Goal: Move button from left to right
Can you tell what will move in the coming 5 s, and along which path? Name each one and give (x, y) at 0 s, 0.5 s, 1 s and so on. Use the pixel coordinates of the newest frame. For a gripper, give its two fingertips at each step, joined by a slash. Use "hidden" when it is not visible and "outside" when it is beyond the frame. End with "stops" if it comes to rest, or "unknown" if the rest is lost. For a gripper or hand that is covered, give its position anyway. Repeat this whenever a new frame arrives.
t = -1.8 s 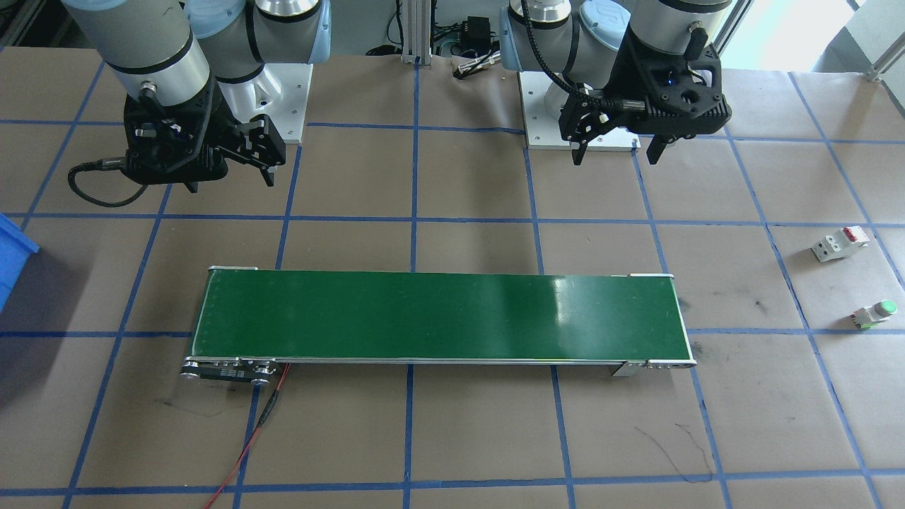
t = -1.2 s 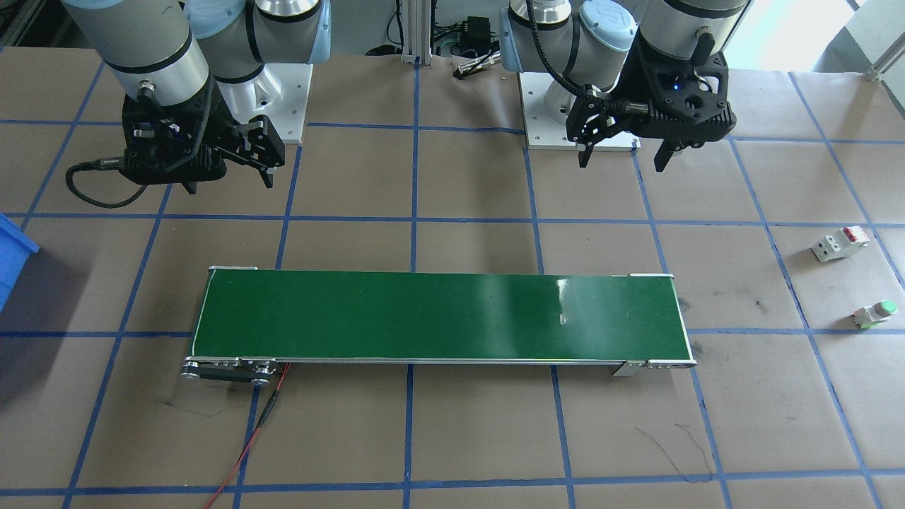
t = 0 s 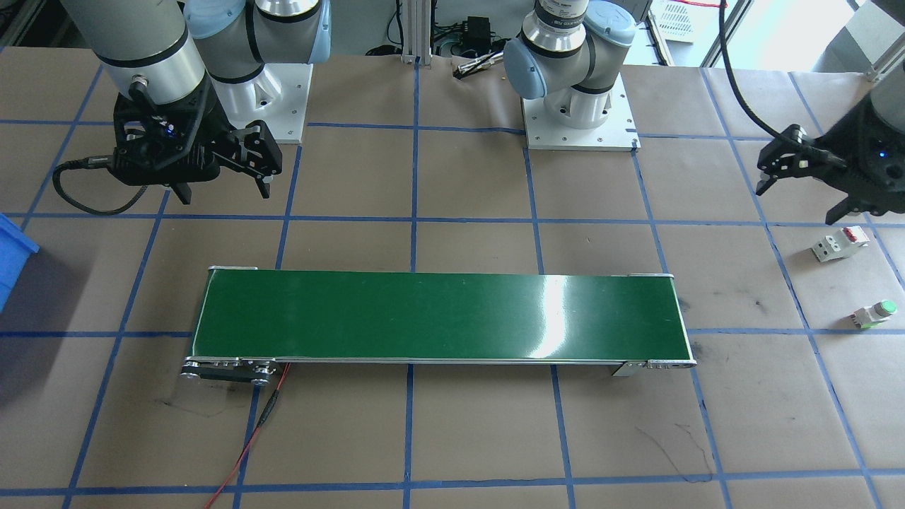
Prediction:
right gripper: (758, 194)/(829, 223) (802, 221)/(857, 256) (847, 249)/(886, 289) (872, 271)/(898, 315) (857, 280)/(880, 328) (860, 281)/(883, 329) (863, 281)/(887, 329) (863, 285)/(888, 333) (863, 291)/(888, 338) (861, 294)/(883, 337) (862, 298)/(881, 332)

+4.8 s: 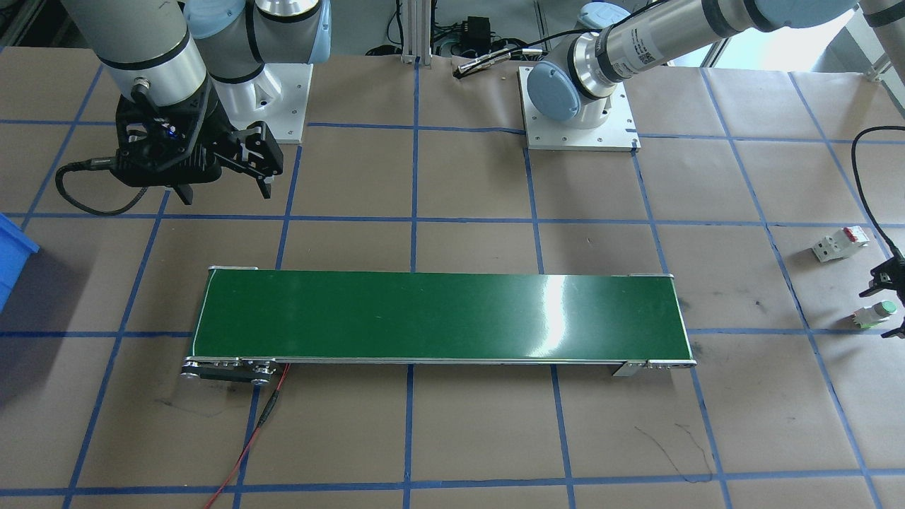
green push button with white body: (874, 315) (880, 311) (887, 307) (889, 302) (810, 297) (731, 293) (661, 288) (634, 287) (615, 288) (607, 293) (608, 298)
right gripper: (860, 296)/(881, 336) (865, 300)/(882, 327) (872, 301)/(886, 319) (876, 295)/(891, 312) (797, 291)/(813, 307) (717, 286)/(736, 301) (645, 283)/(666, 297) (618, 281)/(640, 294) (601, 282)/(621, 295) (594, 287)/(613, 299) (596, 293)/(616, 304)

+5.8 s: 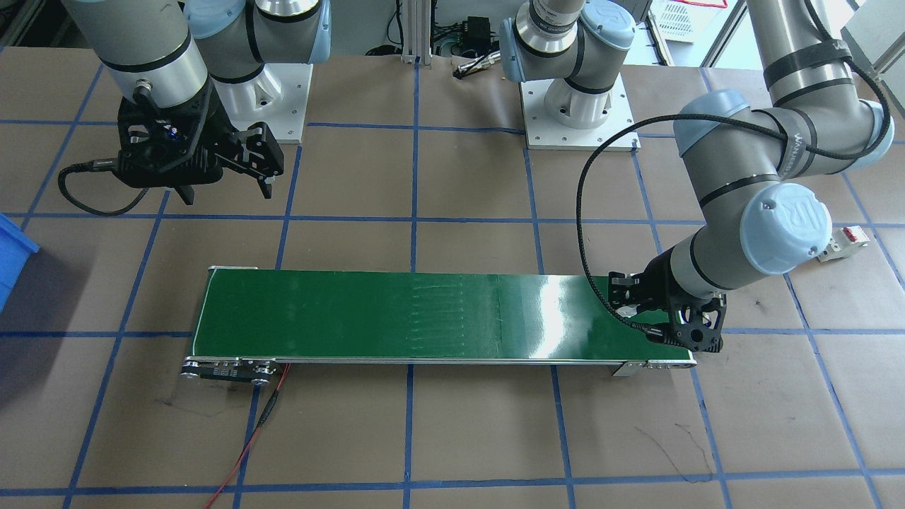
green push button with white body: (629, 307) (627, 313) (625, 319) (612, 323) (575, 322) (538, 321) (502, 320) (469, 320) (438, 320) (406, 320) (369, 319)
left gripper: (190, 204)/(269, 198) (190, 204)/(269, 198) (190, 204)/(269, 198) (190, 204)/(269, 198) (190, 204)/(269, 198) (190, 204)/(269, 198) (191, 205)/(270, 199) (198, 223)/(275, 216) (210, 261)/(282, 253) (223, 299)/(290, 289) (236, 310)/(301, 300)
right gripper: (614, 303)/(636, 314) (612, 309)/(635, 321) (611, 316)/(633, 328) (602, 321)/(629, 335) (577, 320)/(617, 346) (553, 320)/(606, 356) (542, 297)/(604, 330) (542, 265)/(610, 289) (547, 240)/(620, 258) (551, 215)/(631, 227) (553, 224)/(631, 235)

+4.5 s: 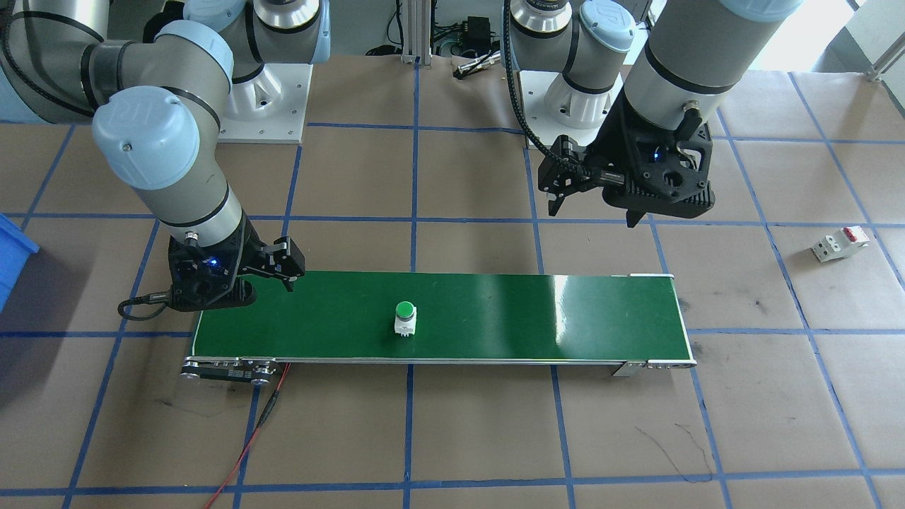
green push button with white body: (406, 320) (368, 319) (331, 318) (302, 318) (266, 317) (172, 310) (77, 303) (23, 298) hidden hidden hidden
left gripper: (223, 300)/(290, 290) (236, 310)/(301, 300) (248, 320)/(312, 310) (254, 324)/(304, 312) (251, 327)/(287, 313) (156, 319)/(191, 305) (61, 310)/(94, 296) (6, 305)/(38, 291) outside outside outside
right gripper: (552, 215)/(631, 226) (553, 224)/(631, 235) (555, 233)/(632, 243) (560, 224)/(637, 233) (564, 216)/(642, 225) (565, 216)/(643, 224) (566, 216)/(643, 224) (565, 215)/(642, 222) stops

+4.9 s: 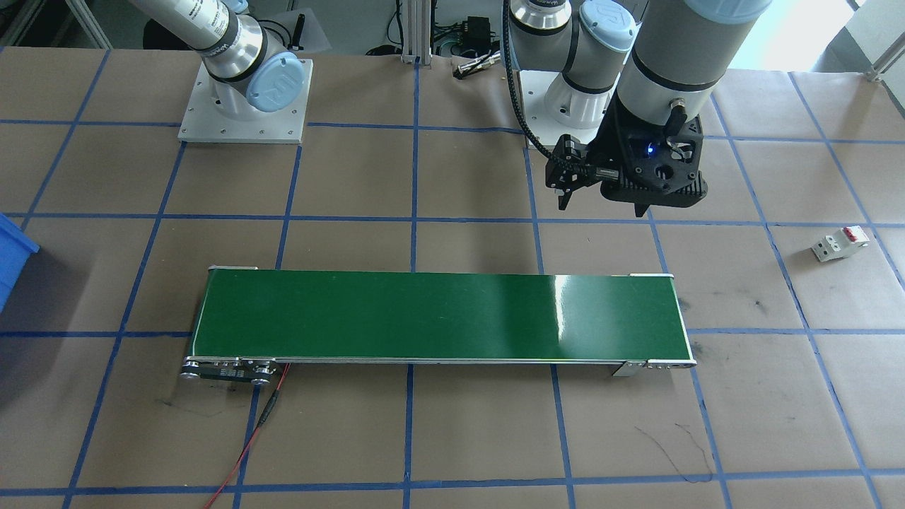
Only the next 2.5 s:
left gripper: outside outside outside outside (110, 192)/(197, 165) (153, 182)/(238, 165)

